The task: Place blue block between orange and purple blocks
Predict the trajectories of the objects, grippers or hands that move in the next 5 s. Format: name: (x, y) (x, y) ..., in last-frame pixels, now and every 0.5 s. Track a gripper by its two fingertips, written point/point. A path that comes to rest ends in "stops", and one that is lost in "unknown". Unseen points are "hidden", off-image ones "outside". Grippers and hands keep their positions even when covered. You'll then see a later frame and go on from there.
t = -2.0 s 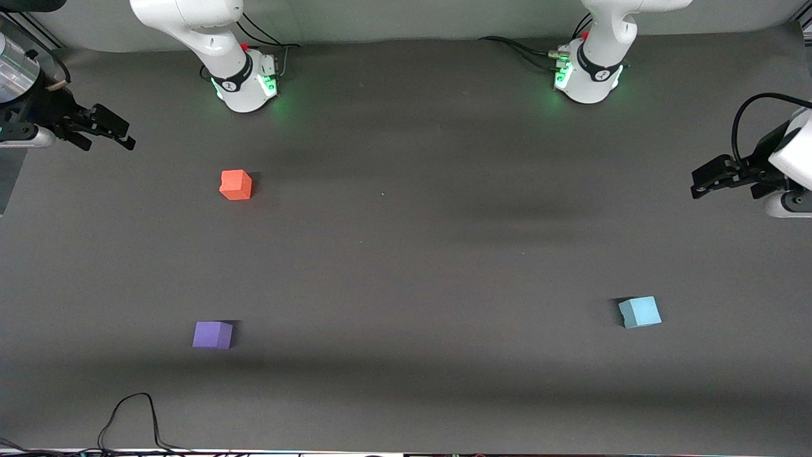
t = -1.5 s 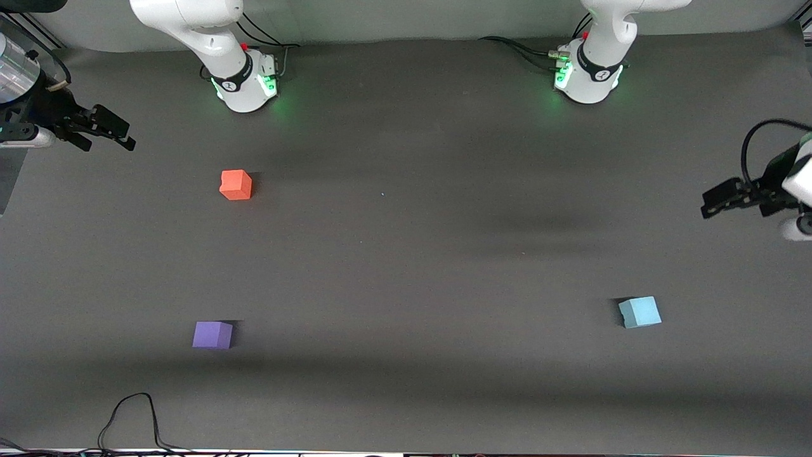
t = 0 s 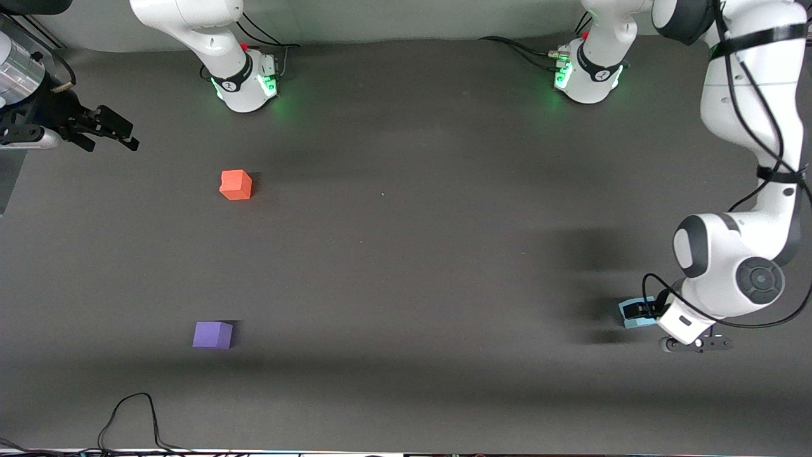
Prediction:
light blue block: (639, 312) (639, 312) (655, 304) (671, 295) hidden hidden hidden (374, 219) (377, 226) stops
robot's left gripper: (629, 315)/(666, 313) (622, 316)/(657, 314) (628, 317)/(648, 315) (657, 306)/(680, 304) (598, 272)/(624, 270) (432, 225)/(456, 221) (364, 207)/(386, 205) (362, 221)/(381, 220) (366, 227)/(385, 226) (360, 226)/(394, 224) (429, 250)/(474, 245)
robot's right gripper: (95, 148)/(136, 147) (97, 148)/(137, 148) (99, 149)/(139, 149) (100, 149)/(140, 148) (103, 150)/(144, 148) (103, 150)/(143, 148) (103, 150)/(144, 148) (107, 157)/(147, 155) (103, 158)/(142, 157) (106, 160)/(145, 159) (114, 161)/(154, 158)

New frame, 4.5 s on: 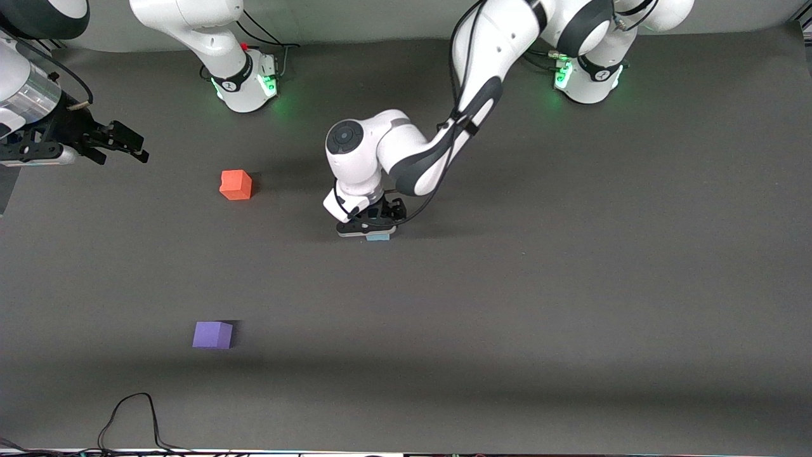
robot's left gripper: (360, 226)/(394, 224) (430, 250)/(474, 245) (618, 266)/(666, 264) (706, 225)/(760, 223) (703, 197)/(758, 196) (699, 199)/(754, 198) (699, 199)/(754, 198) (700, 199)/(755, 198) (698, 199)/(753, 198) (700, 199)/(755, 199) (704, 198)/(761, 200)
robot's right gripper: (106, 160)/(145, 159) (114, 161)/(154, 158) (110, 156)/(150, 152) (125, 143)/(167, 139) (186, 125)/(228, 123) (260, 118)/(304, 116) (308, 139)/(351, 135) (336, 177)/(375, 174) (347, 196)/(384, 192) (353, 212)/(387, 210) (358, 221)/(390, 221)

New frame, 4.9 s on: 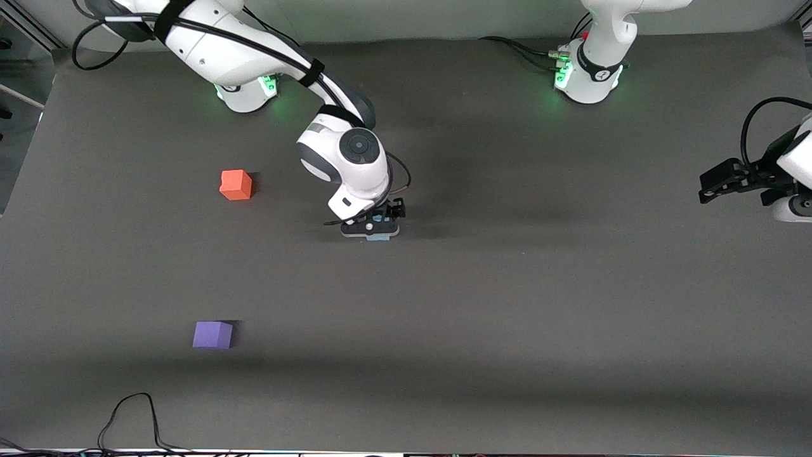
light blue block: (377, 226) (377, 226) (377, 226) (377, 226) (372, 225) (331, 222) (274, 217) (215, 209) (176, 203) (174, 211) (192, 225)
robot's right gripper: (357, 221)/(390, 220) (360, 221)/(391, 222) (366, 222)/(385, 222) (366, 222)/(384, 222) (362, 223)/(380, 224) (325, 216)/(345, 215) (250, 208)/(273, 207) (190, 204)/(213, 203) (162, 196)/(184, 194) (159, 202)/(181, 200) (179, 218)/(199, 217)

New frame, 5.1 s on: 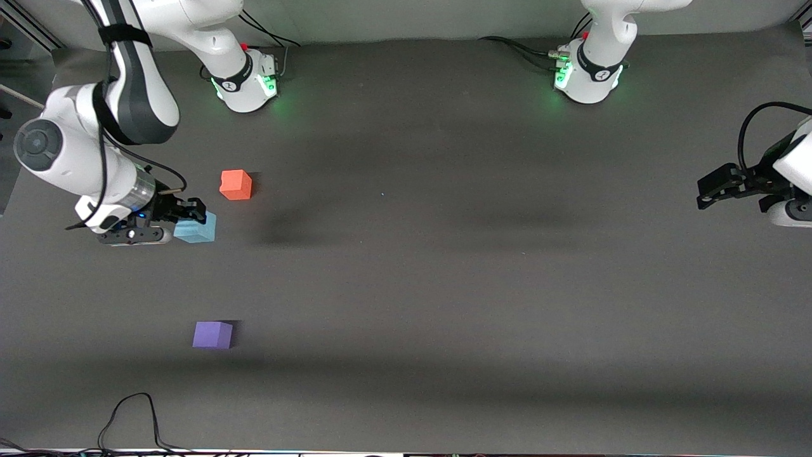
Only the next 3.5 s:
light blue block: (195, 227) (212, 246) (225, 256) stops
robot's right gripper: (182, 220)/(202, 219) (199, 241)/(218, 240) (212, 252)/(230, 251) (215, 253)/(233, 251) (202, 255)/(235, 253) (175, 244)/(212, 242) (136, 191)/(176, 186) (90, 151)/(134, 146)

